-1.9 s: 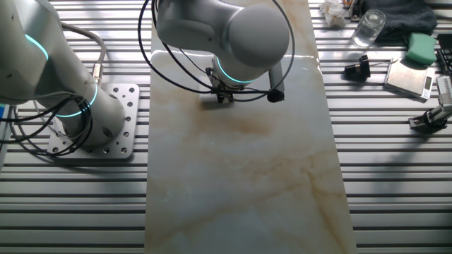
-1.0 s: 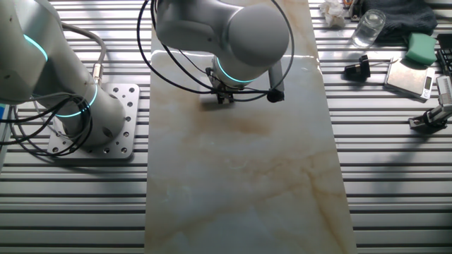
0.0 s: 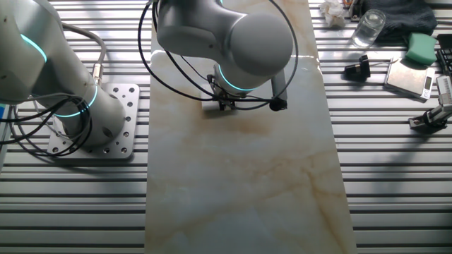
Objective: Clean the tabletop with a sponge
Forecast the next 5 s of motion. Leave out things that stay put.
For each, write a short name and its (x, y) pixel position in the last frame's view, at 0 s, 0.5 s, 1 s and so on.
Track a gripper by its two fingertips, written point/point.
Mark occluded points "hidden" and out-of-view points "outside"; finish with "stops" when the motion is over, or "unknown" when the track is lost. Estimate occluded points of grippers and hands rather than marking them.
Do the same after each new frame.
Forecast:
white sponge: (218, 97) (218, 97) (215, 90) (212, 79) (209, 73) (209, 72) (209, 72) (208, 70) (206, 67) (205, 65) (198, 56)
gripper: (219, 94)/(219, 94) (219, 94)/(219, 94) (216, 84)/(216, 84) (212, 74)/(212, 74) (210, 68)/(210, 69) (210, 68)/(210, 69) (210, 69)/(210, 69) (210, 69)/(210, 69) (209, 67)/(209, 67) (204, 59)/(204, 59) (199, 52)/(199, 52)

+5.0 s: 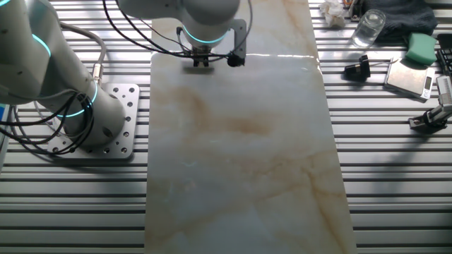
white sponge: (198, 56) (196, 54) (201, 59) (206, 64) (209, 69) (211, 73) (213, 79) (216, 85) (218, 92) (220, 102) (222, 116)
gripper: (199, 52)/(199, 52) (197, 50)/(197, 50) (202, 56)/(202, 57) (205, 62)/(205, 62) (210, 69)/(210, 69) (211, 72)/(211, 72) (211, 73)/(211, 73) (215, 79)/(215, 80) (217, 89)/(217, 89) (219, 96)/(219, 96) (221, 110)/(221, 110)

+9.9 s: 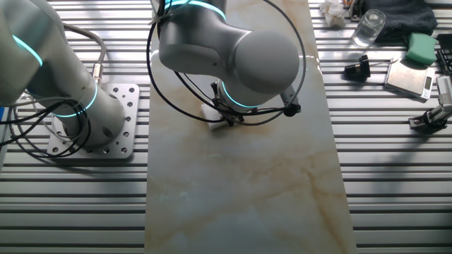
white sponge: (220, 114) (221, 113) (220, 113) (220, 112) (219, 111) (219, 104) (218, 97) (214, 82) (213, 80) (216, 100) (220, 125)
gripper: (221, 109)/(221, 109) (221, 109)/(221, 109) (221, 110)/(221, 110) (221, 110)/(221, 110) (220, 109)/(220, 109) (220, 104)/(220, 104) (218, 96)/(218, 96) (214, 82)/(214, 82) (212, 75)/(212, 75) (217, 95)/(217, 96) (219, 128)/(219, 128)

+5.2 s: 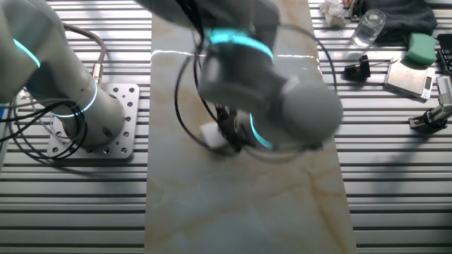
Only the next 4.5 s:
white sponge: (222, 135) (221, 125) (221, 113) (220, 101) (218, 90) (216, 84) (213, 78) stops
gripper: (220, 127)/(220, 128) (221, 117)/(221, 117) (220, 108)/(220, 108) (218, 92)/(218, 92) (217, 84)/(217, 84) (214, 77)/(214, 77) (212, 73)/(212, 73) (212, 73)/(212, 73) (209, 64)/(214, 73) (201, 45)/(211, 65)

